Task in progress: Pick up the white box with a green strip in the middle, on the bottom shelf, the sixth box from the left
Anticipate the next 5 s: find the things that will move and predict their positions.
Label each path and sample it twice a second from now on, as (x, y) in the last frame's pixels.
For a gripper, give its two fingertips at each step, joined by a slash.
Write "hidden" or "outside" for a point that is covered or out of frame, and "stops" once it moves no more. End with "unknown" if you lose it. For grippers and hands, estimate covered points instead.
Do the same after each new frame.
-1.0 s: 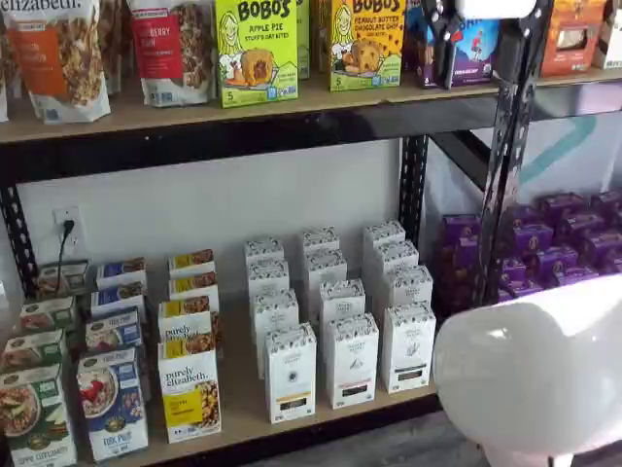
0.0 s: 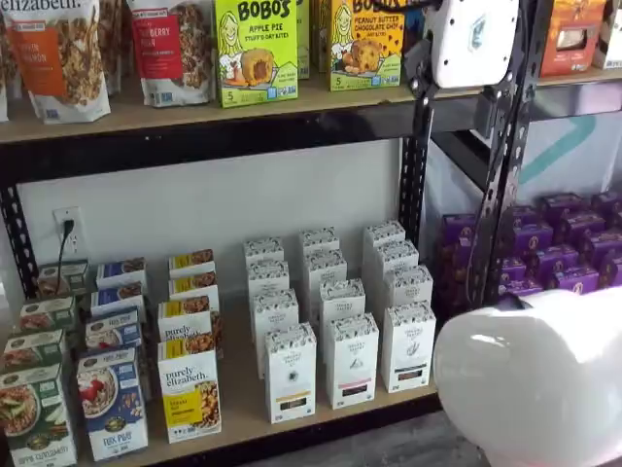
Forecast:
gripper: (423, 138)/(479, 131) (420, 179)/(473, 169) (412, 210)/(460, 201) (408, 240)/(455, 231) (412, 267)/(457, 256) (404, 283)/(446, 274) (398, 301)/(438, 293) (394, 311)/(433, 302) (397, 317)/(433, 306) (398, 324)/(433, 315) (398, 324)/(431, 315)

